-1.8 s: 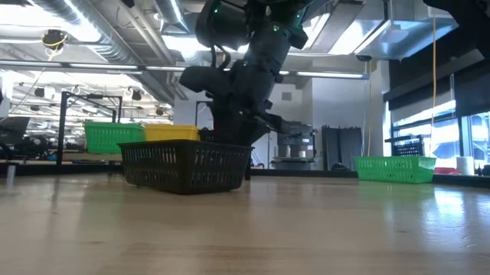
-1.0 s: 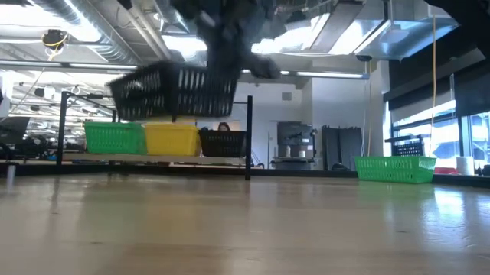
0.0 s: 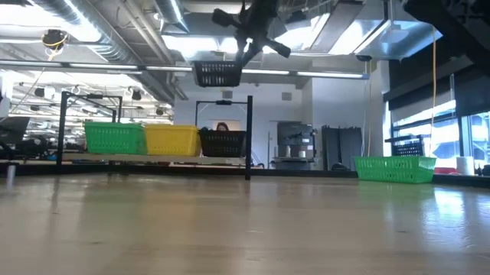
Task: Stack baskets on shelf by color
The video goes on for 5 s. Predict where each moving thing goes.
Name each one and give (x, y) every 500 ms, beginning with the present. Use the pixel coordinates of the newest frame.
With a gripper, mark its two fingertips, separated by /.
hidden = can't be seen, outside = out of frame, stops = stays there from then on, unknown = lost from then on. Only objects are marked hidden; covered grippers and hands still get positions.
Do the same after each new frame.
black plastic basket: (217, 74) (218, 72) (215, 68) (212, 65) (210, 64) (209, 63) (207, 65) (200, 75) (193, 83) (200, 95) (210, 107)
robot's left gripper: outside (154, 5)/(155, 5) (180, 29)/(181, 31) (190, 40)/(192, 43) (189, 43)/(191, 45) (189, 49)/(190, 50) (191, 50)/(191, 50) (189, 53)/(189, 53) (186, 58)/(186, 58) (209, 75)/(209, 75) (217, 88)/(217, 88)
robot's right gripper: (235, 67)/(235, 67) (238, 64)/(238, 64) (232, 58)/(232, 58) (231, 55)/(231, 55) (229, 54)/(229, 54) (228, 53)/(229, 54) (225, 55)/(226, 55) (223, 55)/(228, 56) (231, 25)/(236, 27) (237, 2)/(242, 5) (239, 5)/(244, 8)

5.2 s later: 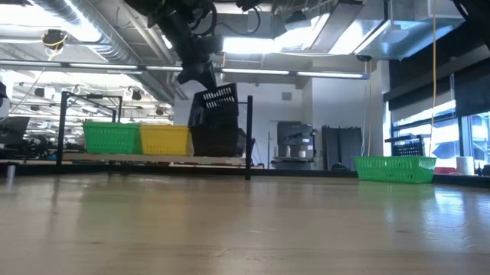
black plastic basket: (214, 112) (218, 139) stops
robot's left gripper: (216, 89)/(216, 89) (221, 81)/(221, 84) (204, 61)/(205, 63) (160, 44)/(161, 44) (111, 34)/(111, 31) (59, 15)/(61, 9) outside outside outside outside outside
robot's right gripper: (239, 5)/(244, 8) (243, 8)/(248, 10) (268, 4)/(272, 5) (299, 25)/(302, 25) (302, 27)/(305, 28) (290, 4)/(290, 10) outside outside stops

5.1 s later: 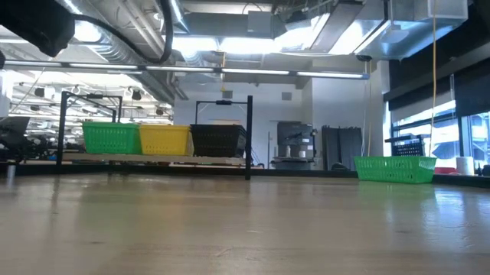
yellow plastic basket: hidden hidden hidden hidden hidden hidden hidden (169, 87) (167, 105) (165, 124) (164, 137)
robot's left gripper: outside outside outside outside outside (69, 49)/(69, 49) (152, 63)/(152, 63) (158, 77)/(158, 77) (160, 94)/(160, 94) (159, 97)/(161, 96) (161, 104)/(165, 103)
robot's right gripper: outside outside outside outside outside outside outside outside outside/(272, 1) (274, 4)/(274, 7) (274, 4)/(275, 7)

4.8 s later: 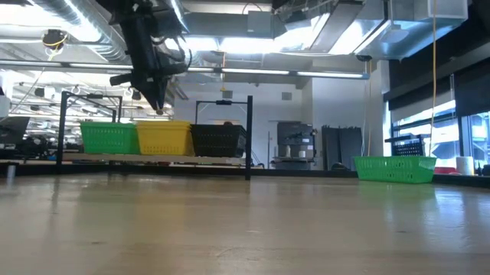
green plastic basket: (395, 170) (395, 170) (395, 170) (395, 170) (395, 170) (395, 170) (394, 168) (367, 161) (319, 145) (269, 125) (261, 149)
robot's left gripper: (159, 106)/(163, 105) (163, 77)/(167, 76) (165, 49)/(167, 47) (170, 41)/(172, 39) (172, 37)/(174, 35) (172, 36)/(174, 33) (172, 36)/(174, 33) (171, 36)/(173, 34) stops
robot's right gripper: (274, 4)/(275, 7) (289, 21)/(290, 24) (320, 37)/(323, 39) (364, 87)/(371, 86) (366, 140)/(372, 139) (369, 154)/(375, 153) (372, 166)/(377, 165) (359, 167)/(359, 167) (320, 118)/(320, 118) (295, 127)/(295, 127) (288, 165)/(285, 164)

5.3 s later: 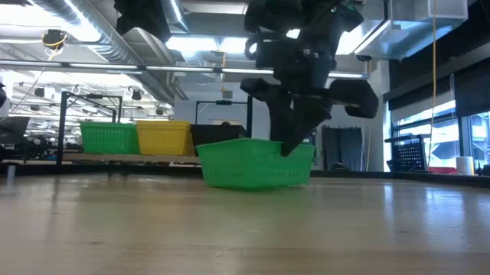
green plastic basket: (256, 163) (256, 167) (256, 167) (256, 167) (256, 167) (253, 166) (235, 147) (169, 73) (122, 75) (119, 84) (122, 100)
robot's left gripper: (170, 38)/(171, 36) (160, 46)/(161, 43) (169, 67)/(173, 61) (201, 96)/(206, 90) (221, 137)/(227, 134) (219, 160)/(224, 160) (211, 154)/(211, 154) (147, 76)/(147, 76) (99, 70)/(99, 70) (98, 79)/(98, 79) (102, 94)/(102, 94)
robot's right gripper: (279, 156)/(271, 154) (283, 119)/(273, 118) (277, 38)/(270, 42) outside outside outside outside outside outside stops

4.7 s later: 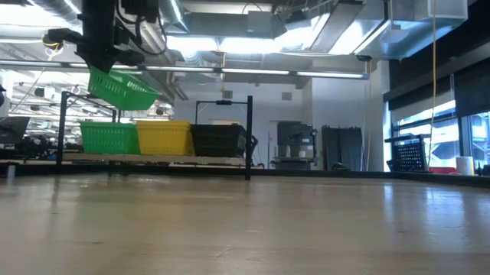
green plastic basket: (122, 89) (122, 108) (118, 109) (113, 113) (107, 118) (109, 127) (111, 135) stops
robot's left gripper: (102, 83)/(102, 83) (102, 99)/(102, 99) (101, 101)/(102, 101) (100, 96)/(104, 98) (108, 92)/(109, 92) (105, 99)/(105, 99) (113, 94)/(113, 94) (122, 33)/(122, 33) outside outside outside

